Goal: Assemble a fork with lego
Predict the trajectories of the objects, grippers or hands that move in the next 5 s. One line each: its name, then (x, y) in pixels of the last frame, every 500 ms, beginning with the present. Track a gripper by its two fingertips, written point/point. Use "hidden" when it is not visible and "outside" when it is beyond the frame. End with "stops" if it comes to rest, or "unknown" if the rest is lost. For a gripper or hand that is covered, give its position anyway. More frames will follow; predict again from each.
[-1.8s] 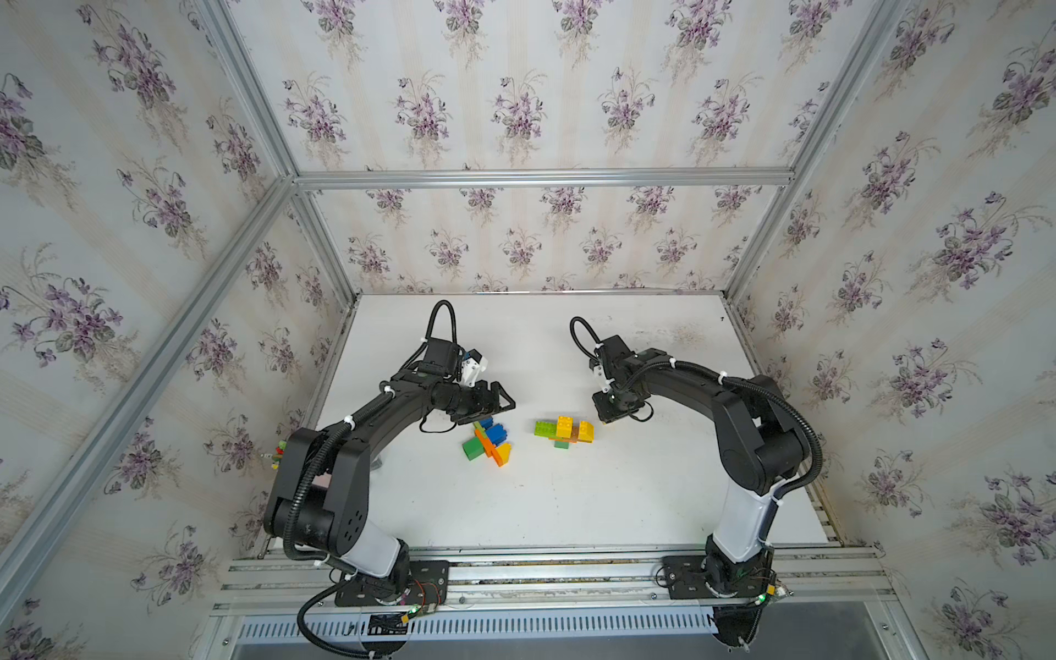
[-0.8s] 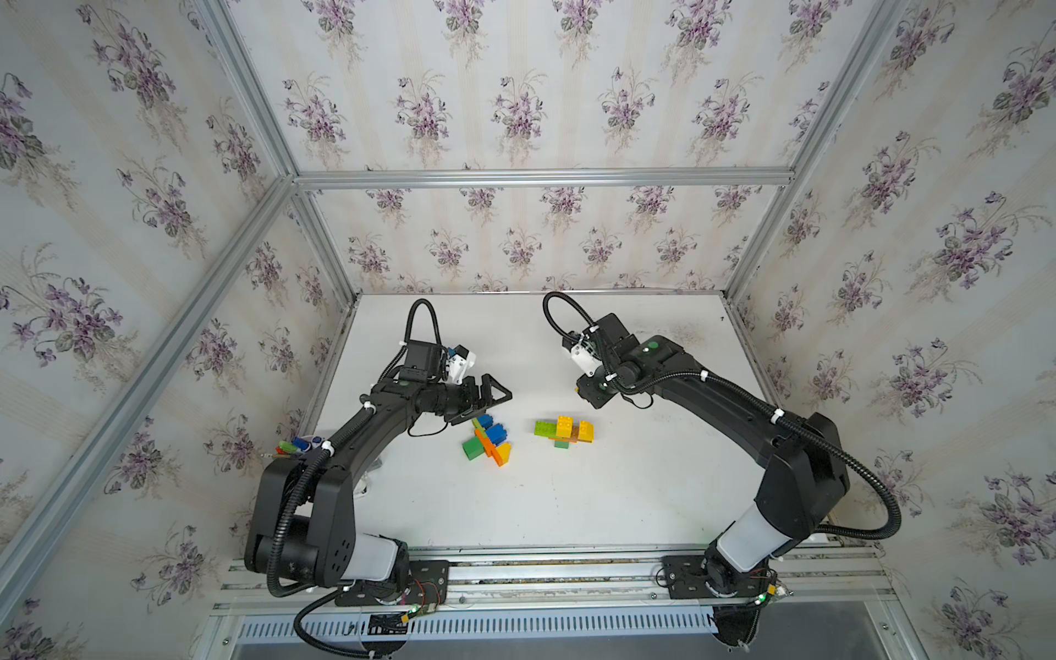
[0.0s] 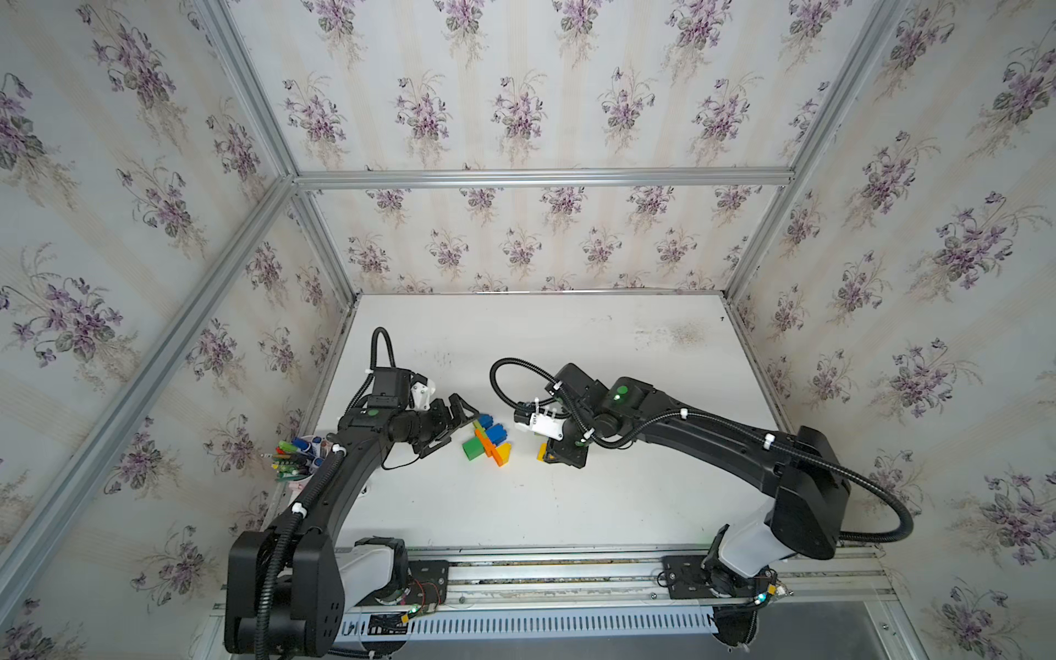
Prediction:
small yellow lego brick: (546, 450) (528, 479) hidden (526, 480) (526, 480) (526, 480) (526, 480) (526, 480) (526, 480) (526, 480) hidden
robot's left gripper: (451, 438)/(479, 415) (436, 448)/(462, 421) (440, 444)/(464, 419) (474, 431)/(497, 422) (508, 433)/(528, 459) (514, 448)/(514, 483) (528, 461)/(520, 495) (533, 465)/(526, 492) (533, 468)/(527, 492) (530, 474)/(527, 488) (528, 465)/(526, 478)
robot's right gripper: (548, 458)/(551, 445) (534, 485)/(537, 472) (524, 487)/(530, 467) (541, 450)/(553, 427) (596, 417)/(617, 404) (598, 426)/(619, 414) (599, 431)/(621, 419) (596, 432)/(619, 420) (597, 432)/(620, 421) (596, 433)/(619, 424) (599, 424)/(621, 421)

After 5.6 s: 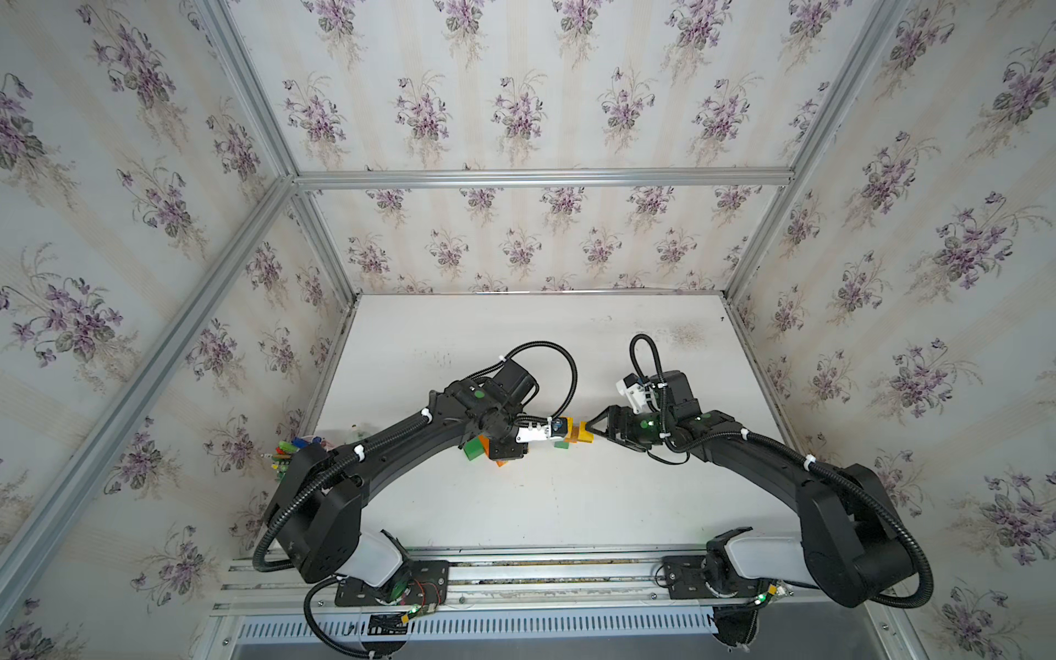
robot's left gripper: (523, 437)/(523, 451) (527, 422)/(528, 435) (529, 416)/(530, 430) stops
robot's right gripper: (587, 427)/(607, 436) (581, 422)/(598, 434) (578, 421)/(591, 432) (577, 421)/(588, 429) (573, 420)/(585, 426) (569, 416)/(585, 423) (572, 422)/(588, 428) (572, 419)/(585, 424) stops

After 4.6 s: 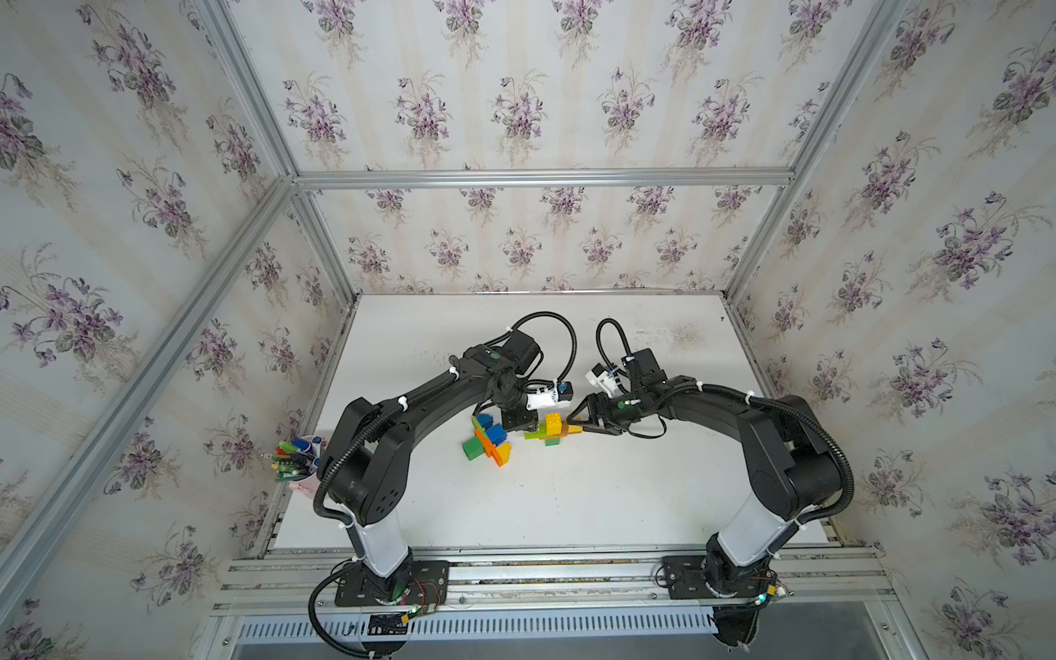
robot's left gripper: (532, 417)/(534, 429) (533, 415)/(535, 428) (529, 420)/(531, 432) (530, 423)/(531, 435) (530, 423)/(532, 435) (530, 425)/(531, 437) (527, 416)/(531, 439) (520, 406)/(527, 433) (486, 379)/(508, 399) (455, 383)/(484, 384) (450, 384)/(477, 380)
robot's right gripper: (568, 421)/(583, 428) (566, 421)/(577, 428) (566, 423)/(576, 429) (566, 421)/(576, 427) (565, 422)/(575, 428) (565, 422)/(575, 429) (565, 420)/(577, 429) (571, 413)/(587, 419) (574, 404)/(590, 391) (552, 430)/(561, 402) (545, 434)/(550, 409)

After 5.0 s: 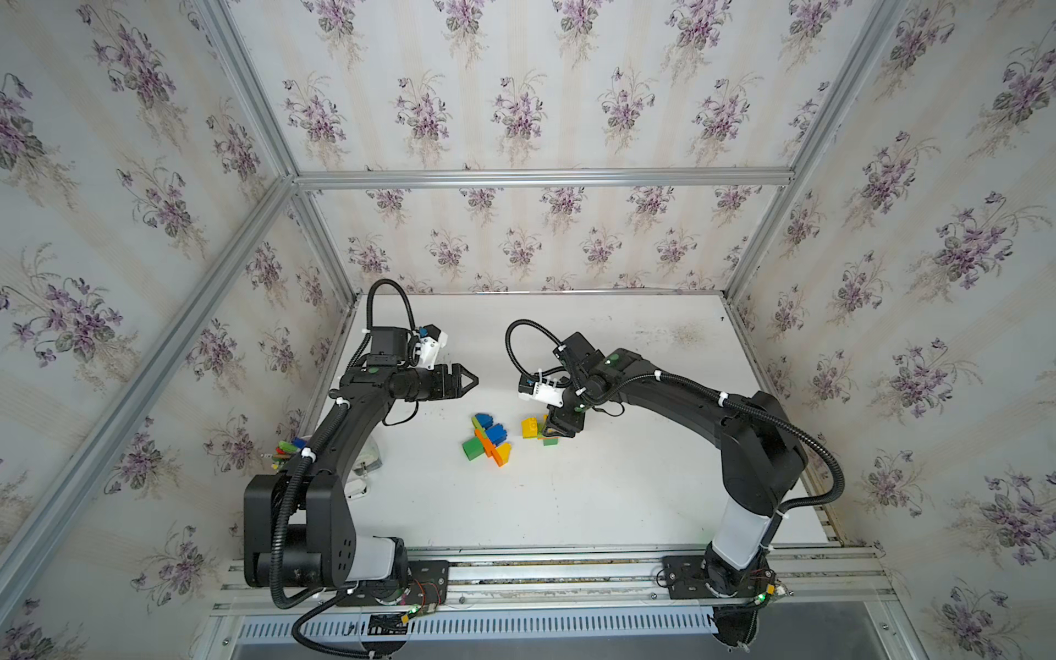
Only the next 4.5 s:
small yellow lego brick: (530, 427) (528, 426) (532, 425) (537, 424) (543, 421) (552, 417) stops
robot's left gripper: (450, 384)/(477, 380) (452, 382)/(477, 378) (451, 382)/(476, 377) (454, 378)/(477, 373) (455, 377)/(478, 371) (449, 380)/(475, 372) (410, 391)/(446, 384) (388, 396)/(427, 387) (401, 386)/(441, 384) (399, 384)/(439, 382)
robot's right gripper: (545, 434)/(550, 409) (546, 433)/(550, 418) (549, 429)/(552, 418) (557, 436)/(560, 428) (561, 434)/(565, 426) (572, 424)/(580, 416) (607, 394)/(624, 384) (665, 374)/(707, 374) (664, 386)/(704, 389) (667, 376)/(708, 379)

